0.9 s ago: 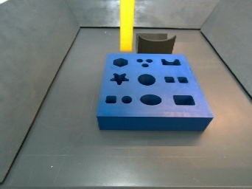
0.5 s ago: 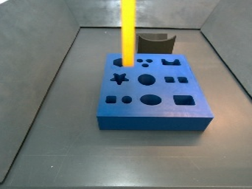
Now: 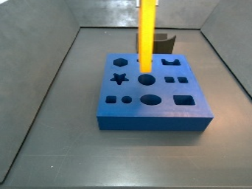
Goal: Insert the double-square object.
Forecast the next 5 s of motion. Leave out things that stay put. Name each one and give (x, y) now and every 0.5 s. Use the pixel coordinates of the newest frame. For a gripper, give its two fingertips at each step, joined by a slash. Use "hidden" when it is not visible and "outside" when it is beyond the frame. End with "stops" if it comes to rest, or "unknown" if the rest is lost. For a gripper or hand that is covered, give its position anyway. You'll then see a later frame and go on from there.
yellow double-square peg: (146, 26) (156, 30) (162, 30) (170, 31) (179, 34) (188, 36) (193, 38) (192, 40) (189, 42) (186, 47) (183, 54)
gripper: (158, 4)/(135, 6) (167, 11)/(146, 13) (173, 12)/(151, 12) (189, 12)/(167, 11) (202, 14)/(180, 11) (208, 23)/(189, 18) (206, 24)/(191, 19) (199, 29)/(191, 22) (196, 31)/(190, 23) (192, 38)/(187, 30) (187, 45)/(183, 37)

